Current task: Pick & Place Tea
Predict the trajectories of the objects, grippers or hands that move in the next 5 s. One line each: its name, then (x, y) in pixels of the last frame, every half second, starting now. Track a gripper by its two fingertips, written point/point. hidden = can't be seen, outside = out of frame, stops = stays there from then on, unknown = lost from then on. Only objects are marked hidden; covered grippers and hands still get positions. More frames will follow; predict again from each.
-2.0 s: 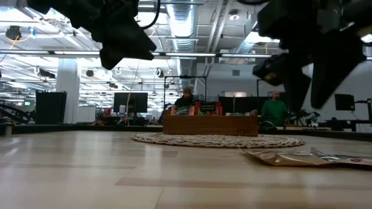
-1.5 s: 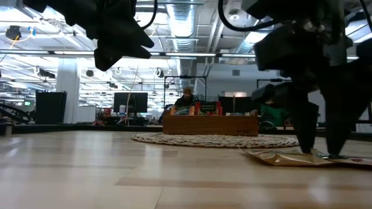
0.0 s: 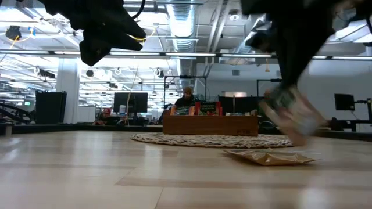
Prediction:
beige tea packet: (294, 116) (238, 68) (237, 91) (237, 114) (239, 122) stops
beige tea packet: (271, 157) (271, 157) (271, 157) (271, 157) (271, 157) (271, 157) (271, 157) (265, 155) (260, 153) (256, 147) (259, 128)
robot's right gripper: (290, 88)/(290, 88) (246, 52)/(246, 52) (243, 82)/(243, 82) (242, 101)/(242, 101) (247, 100)/(248, 100) (247, 72)/(242, 80) (262, 103)/(248, 109) (268, 157)/(251, 152) (271, 160)/(255, 153) (257, 156)/(256, 156) (260, 133)/(260, 133)

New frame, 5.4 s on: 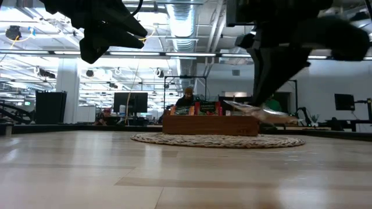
beige tea packet: (260, 113) (237, 87) (235, 90) (238, 103) (238, 110) (238, 118) stops
robot's left gripper: (144, 44)/(146, 35) (142, 44)/(144, 34) (140, 43)/(142, 33) (140, 42)/(142, 32) (140, 42)/(142, 32) (140, 42)/(142, 32) (141, 40)/(143, 30) (145, 33)/(147, 22) stops
robot's right gripper: (256, 104)/(256, 104) (240, 79)/(240, 79) (245, 84)/(245, 84) (244, 97)/(244, 97) (247, 104)/(247, 104) (248, 107)/(248, 104) (254, 75)/(250, 74) (335, 98)/(315, 98) outside/(361, 100) outside outside

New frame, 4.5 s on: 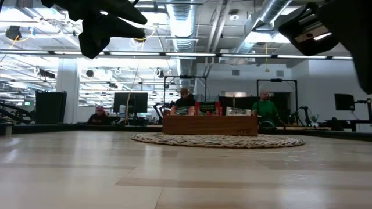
beige tea packet: hidden hidden hidden hidden (362, 167) (301, 78) (267, 82) (248, 92) (243, 104) (241, 110) (241, 113)
robot's right gripper: outside outside outside/(340, 145) outside (357, 186)/(356, 186) (291, 51)/(291, 51) (249, 62)/(249, 62) (242, 75)/(242, 75) (230, 88)/(230, 88) (231, 101)/(231, 101) (230, 100)/(229, 100)

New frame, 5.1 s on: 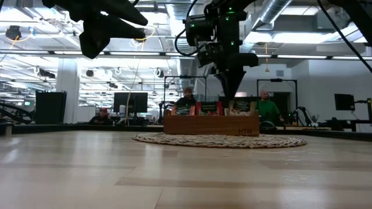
robot's right gripper: (230, 100)/(229, 100) (223, 85)/(221, 83) (227, 34)/(227, 34) (234, 88)/(234, 88) (237, 103)/(237, 103) (236, 93)/(236, 93) (233, 90)/(233, 90) (209, 99)/(209, 99) (211, 110)/(211, 110) (211, 111)/(211, 111) (229, 84)/(229, 84)

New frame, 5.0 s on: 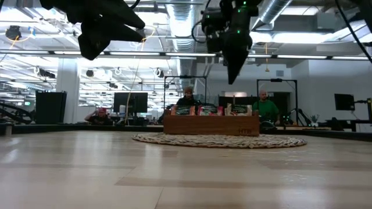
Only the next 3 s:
robot's left gripper: (142, 37)/(144, 27) (152, 23)/(153, 13) outside outside outside (71, 14)/(60, 4) (73, 32)/(63, 24)
robot's right gripper: (229, 84)/(229, 84) (236, 50)/(236, 50) outside (310, 3)/(310, 3) (318, 37)/(318, 37) (330, 38)/(330, 38) (329, 38)/(329, 38)

